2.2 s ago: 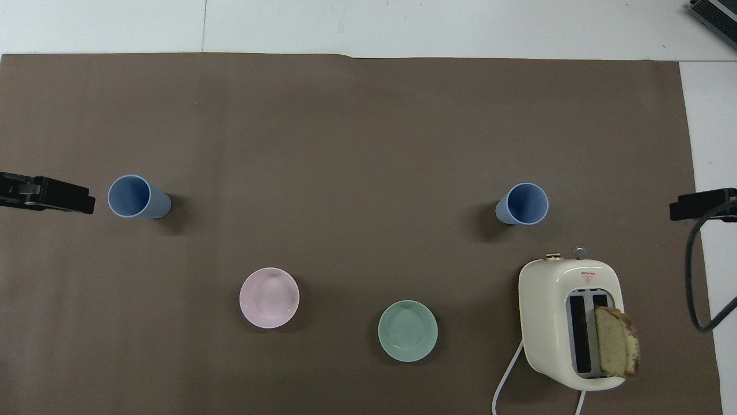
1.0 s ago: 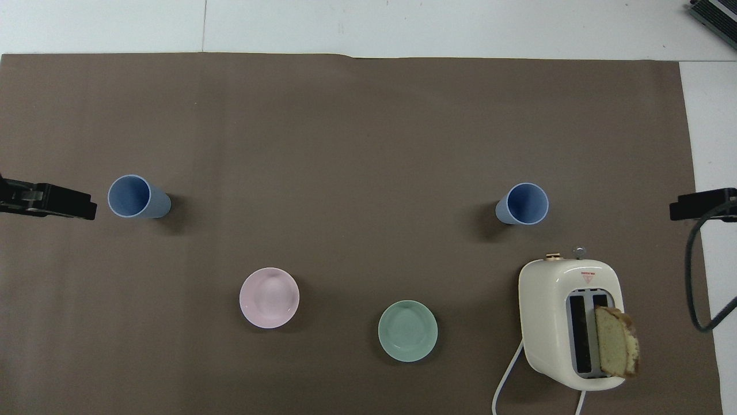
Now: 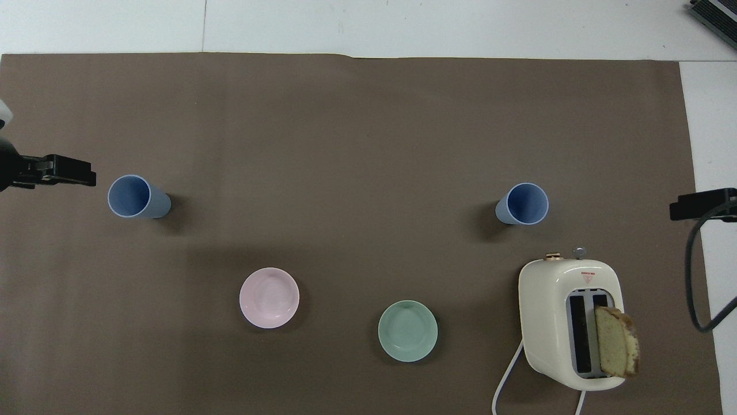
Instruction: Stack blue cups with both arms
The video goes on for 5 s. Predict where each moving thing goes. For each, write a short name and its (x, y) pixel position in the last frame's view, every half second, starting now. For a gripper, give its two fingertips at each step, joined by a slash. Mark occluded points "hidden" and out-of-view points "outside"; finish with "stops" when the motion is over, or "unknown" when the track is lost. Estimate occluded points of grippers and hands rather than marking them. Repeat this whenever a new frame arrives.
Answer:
blue cup: (138, 197) (138, 197) (138, 197) (138, 197) (131, 182) (137, 160) (222, 161) (345, 195) (364, 203) stops
robot's left gripper: (89, 175)/(31, 179) (118, 180)/(70, 186) (129, 199)/(86, 205) (116, 200)/(111, 201) (101, 173)/(99, 173) (169, 160)/(167, 160) (283, 182)/(280, 183) (333, 198)/(330, 199) (343, 206)/(340, 206) (346, 189)/(310, 199) (296, 170)/(250, 182)

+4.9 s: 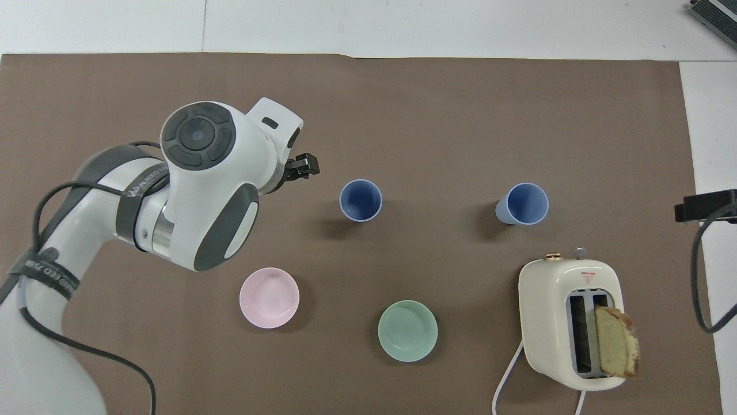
blue cup: (523, 204) (523, 204) (523, 204) (523, 204) (523, 204) (523, 204) (527, 198) (534, 188) (523, 176) (483, 177) (407, 187)
robot's left gripper: (303, 172)/(257, 184) (228, 166)/(177, 173) (153, 185)/(100, 184) (119, 192)/(62, 185) (87, 197)/(21, 188) (80, 203)/(11, 193) (73, 211)/(2, 201) (65, 212)/outside (68, 212)/outside stops
robot's right gripper: outside/(681, 213) (701, 222)/(639, 221) (621, 198)/(572, 198) (584, 192)/(539, 193) (571, 194)/(529, 196) (557, 199)/(522, 200) (535, 200)/(532, 200) (545, 193)/(543, 193) (521, 175)/(519, 175) (463, 183)/(461, 183) (429, 190)/(427, 190)

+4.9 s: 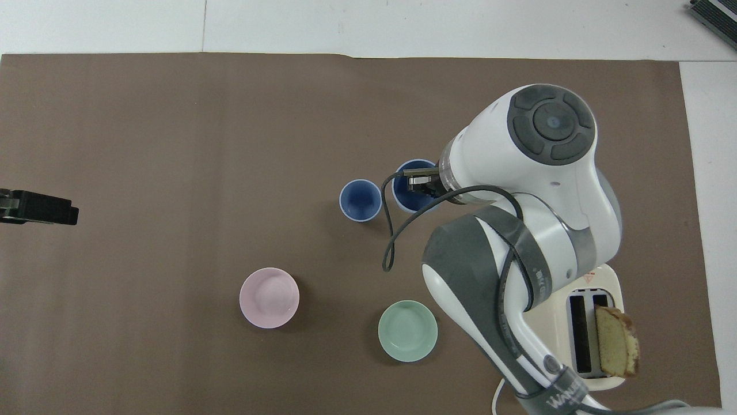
blue cup: (416, 187) (382, 188) (362, 181) (361, 184) (361, 187) (358, 191) (357, 194) stops
robot's right gripper: (438, 190)/(435, 190) (398, 190)/(396, 190) (384, 186)/(382, 185) (383, 189)/(381, 188) (384, 193)/(382, 193) (379, 195)/(377, 195) (381, 201)/(379, 201) (391, 202)/(370, 201) (401, 197)/(364, 195) (446, 179)/(397, 173) (501, 164)/(448, 159)

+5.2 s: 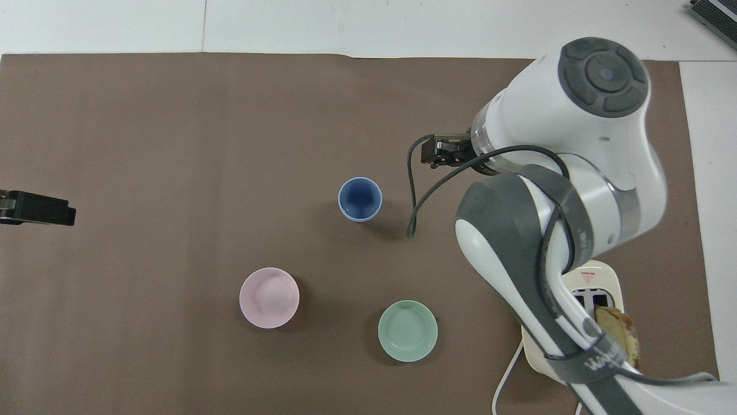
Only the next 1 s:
robot's right gripper: (544, 158)/(489, 155) (610, 164)/(550, 168) (671, 169)/(609, 177)

